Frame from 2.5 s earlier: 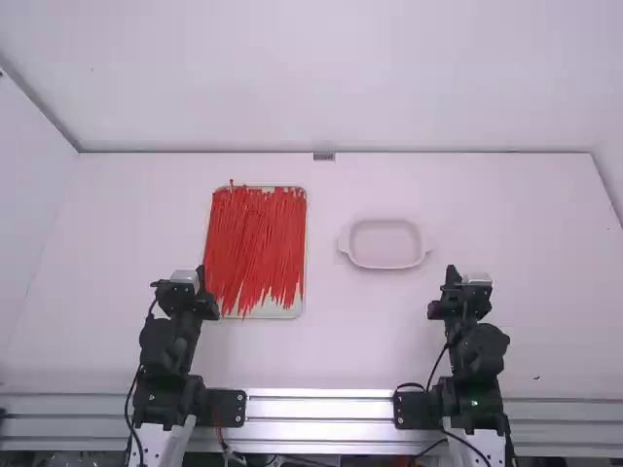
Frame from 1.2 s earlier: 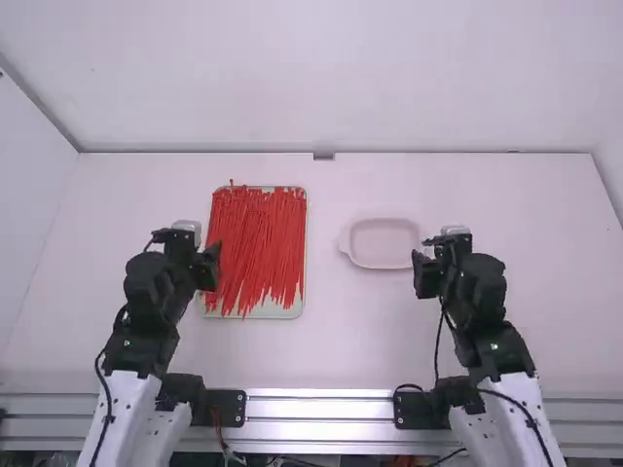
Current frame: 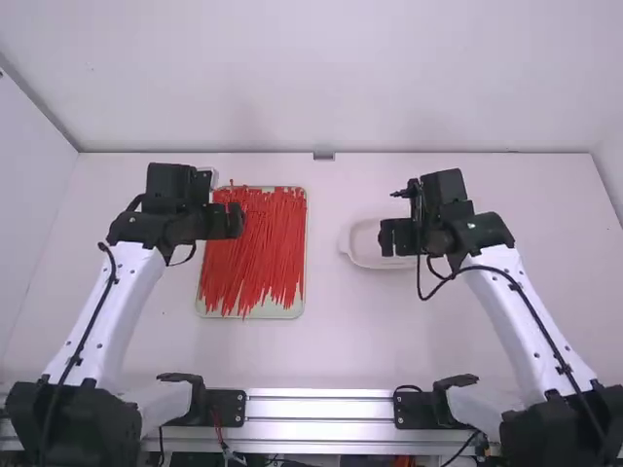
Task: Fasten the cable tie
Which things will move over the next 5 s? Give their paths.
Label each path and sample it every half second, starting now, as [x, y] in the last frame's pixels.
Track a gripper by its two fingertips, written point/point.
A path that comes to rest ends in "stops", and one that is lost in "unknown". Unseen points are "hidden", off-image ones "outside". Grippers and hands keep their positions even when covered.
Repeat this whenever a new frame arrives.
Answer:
red cable tie: [215, 250] [215, 250] [215, 250] [215, 250] [215, 250] [215, 250] [215, 250] [215, 250] [216, 250] [216, 246] [217, 237]
robot's left gripper: [205, 219]/[245, 217] [204, 216]/[244, 216] [202, 210]/[243, 209] [208, 195]/[247, 194] [210, 193]/[242, 192] [223, 197]/[235, 196] [221, 202]/[228, 201] [223, 204]/[229, 203] [225, 210]/[230, 209] [226, 212]/[230, 211] [228, 214]/[229, 214]
robot's right gripper: [380, 238]/[421, 235] [356, 231]/[396, 225] [368, 229]/[409, 224] [360, 233]/[398, 225] stops

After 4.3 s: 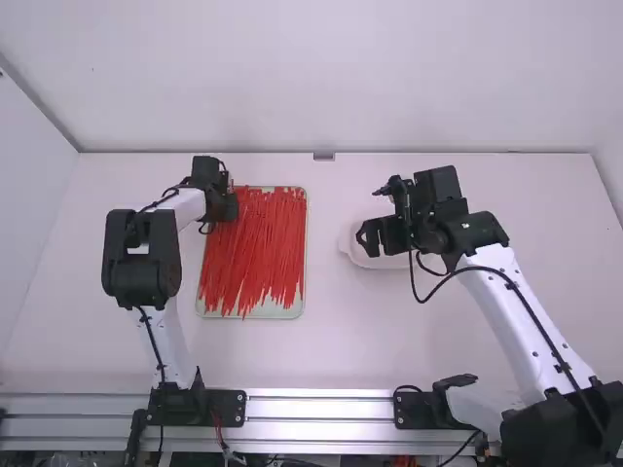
red cable tie: [216, 250] [217, 241] [217, 232] [218, 223] [215, 232] [229, 233] [256, 228] [291, 219] [305, 215] [311, 211] [327, 199]
robot's left gripper: [226, 211]/[230, 211] [228, 213]/[230, 213] [225, 205]/[226, 205] [225, 166]/[226, 166] [201, 156]/[203, 156] [217, 179]/[219, 179] [238, 160]/[240, 160] [283, 156]/[284, 156] [289, 145]/[290, 145] [289, 143]/[290, 143] [284, 138]/[291, 139]
robot's right gripper: [358, 237]/[396, 228] [357, 237]/[395, 228] [359, 236]/[397, 228] [358, 232]/[396, 223] [356, 226]/[394, 217] [333, 226]/[369, 211] [315, 220]/[343, 199] [303, 213]/[328, 190] [291, 209]/[312, 191] [304, 198]/[305, 198] [312, 190]/[312, 190]

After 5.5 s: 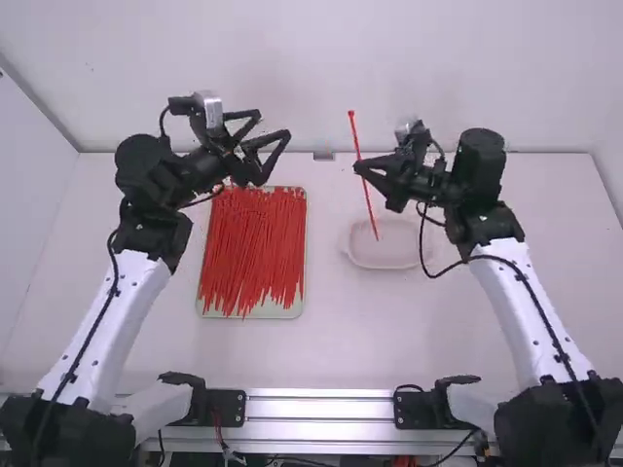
red cable tie: [363, 175] [366, 173] [355, 150] [331, 152] [317, 158] [314, 156] [307, 147] [302, 152] [298, 170] [297, 177] [298, 181]
robot's left gripper: [259, 113]/[287, 133] [306, 104]/[312, 141] [319, 102]/[318, 147] [317, 101]/[318, 132] [316, 109]/[316, 115] [316, 110]/[316, 110] [300, 92]/[300, 92] [292, 98]/[292, 98] [286, 110]/[286, 110] [290, 123]/[290, 123] [290, 121]/[290, 121]
robot's right gripper: [355, 167]/[355, 167] [358, 166]/[358, 166] [350, 139]/[350, 139] [320, 151]/[320, 151] [312, 154]/[312, 154] [314, 164]/[314, 150] [340, 177]/[340, 130] [324, 191]/[322, 144] [332, 191]/[333, 134] [323, 196]/[325, 141] [305, 215]/[300, 174]

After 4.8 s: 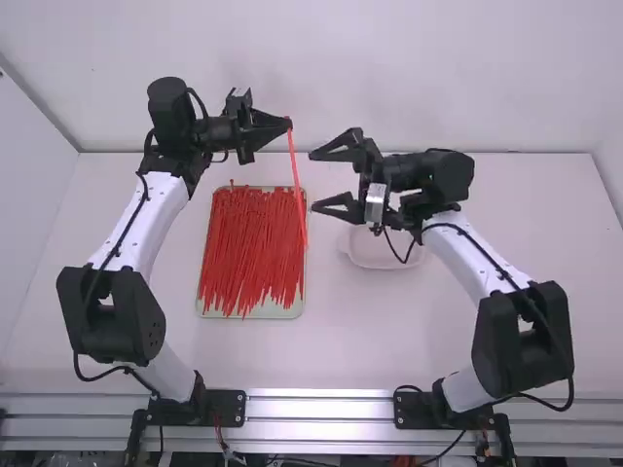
red cable tie: [297, 181] [300, 180] [298, 180] [296, 180] [293, 180] [291, 176] [290, 171] [288, 166] stops
robot's left gripper: [290, 123]/[290, 123] [289, 121]/[289, 121] [276, 128]/[276, 128] [283, 129]/[283, 129] [286, 127]/[286, 127] [286, 126]/[286, 126] [287, 130]/[287, 130] [286, 122]/[286, 122] [288, 133]/[288, 133] [288, 137]/[288, 137] [288, 138]/[288, 138]
robot's right gripper: [313, 207]/[311, 158] [303, 213]/[300, 191] [297, 213]/[295, 202] [296, 213]/[294, 204] [294, 208]/[294, 208] [284, 193]/[284, 193] [305, 159]/[305, 159] [287, 176]/[287, 176] stops

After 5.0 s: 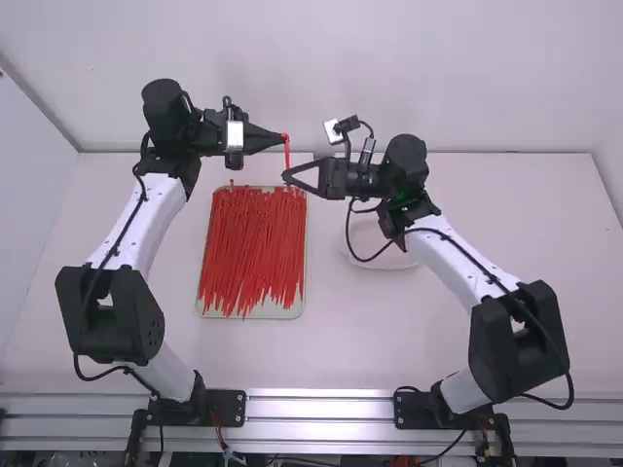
red cable tie: [287, 163] [288, 164] [290, 164] [293, 163] [299, 161] [303, 161] [306, 165] [315, 169] [317, 173] [317, 179] [321, 183]
robot's left gripper: [288, 138]/[288, 138] [288, 138]/[288, 138] [294, 139]/[294, 139] [295, 142]/[295, 142] [305, 146]/[305, 146] [309, 147]/[309, 147] [311, 152]/[311, 152] [323, 161]/[323, 161] [323, 162]/[323, 162] [323, 171]/[323, 171] [321, 188]/[321, 188]
robot's right gripper: [285, 175]/[285, 175] [284, 175]/[284, 175] [284, 174]/[284, 174] [291, 164]/[291, 164] [298, 156]/[298, 156] [302, 151]/[302, 151] [319, 146]/[319, 145] [321, 144]/[321, 142] [319, 144]/[319, 144] [317, 150]/[317, 150] [327, 145]/[327, 145]

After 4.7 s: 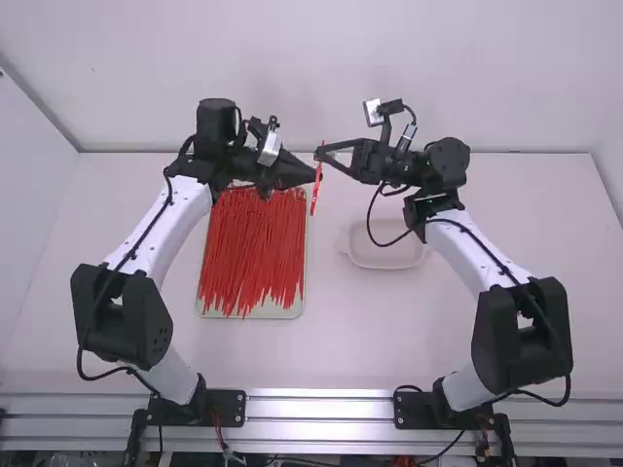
red cable tie: [316, 183] [324, 184] [328, 170] [332, 157] [333, 143] [332, 130] [340, 119] [365, 119] [387, 152] [379, 185] [375, 206]
robot's left gripper: [322, 177]/[322, 177] [320, 202]/[320, 202] [318, 221]/[318, 221] [319, 212]/[319, 212] [323, 175]/[323, 175] [324, 165]/[324, 165] [324, 162]/[323, 168] [322, 149]/[324, 181] [305, 166]/[311, 186] [295, 172]/[307, 189] [291, 170]/[305, 187]
robot's right gripper: [319, 150]/[319, 150] [339, 140]/[339, 140] [351, 136]/[351, 136] [363, 126]/[362, 125] [357, 139]/[358, 140] [316, 155]/[317, 152] [316, 151]/[316, 151] [357, 138]/[357, 138] [375, 173]/[375, 173] [370, 206]/[370, 206] [370, 221]/[370, 221]

